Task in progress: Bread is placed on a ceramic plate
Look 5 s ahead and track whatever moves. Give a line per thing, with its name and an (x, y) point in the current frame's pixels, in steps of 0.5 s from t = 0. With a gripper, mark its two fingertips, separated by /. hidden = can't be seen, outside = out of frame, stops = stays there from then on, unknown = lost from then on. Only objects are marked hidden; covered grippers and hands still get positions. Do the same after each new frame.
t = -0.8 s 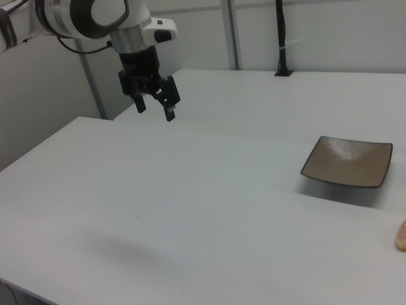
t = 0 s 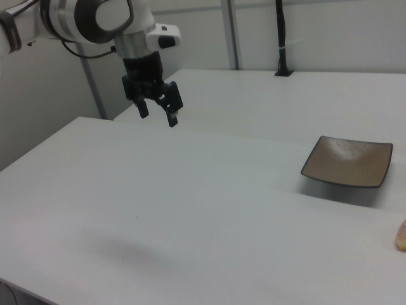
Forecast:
bread roll: (405, 236) (405, 236) (405, 236) (405, 236) (405, 236) (405, 236) (405, 236) (405, 236) (405, 236) (400, 219) (393, 194)
gripper: (174, 125)/(147, 117) (206, 129)/(181, 121) (260, 141)/(234, 132) (307, 157)/(280, 146) (354, 182)/(326, 168) (391, 210)/(361, 193) outside/(378, 207) outside/(390, 218) outside/(399, 225) outside outside

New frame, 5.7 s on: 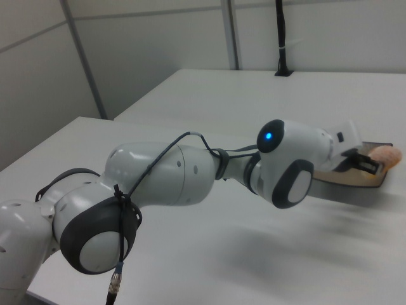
bread roll: (383, 159) (363, 164) (343, 168) stops
gripper: (382, 168)/(372, 163) (349, 161)/(340, 158) (348, 160)/(328, 154) (349, 160)/(328, 154) (337, 135)/(314, 126) (297, 130)/(274, 120) (233, 138)/(209, 129) (192, 148)/(167, 141) (179, 144)/(153, 137) stops

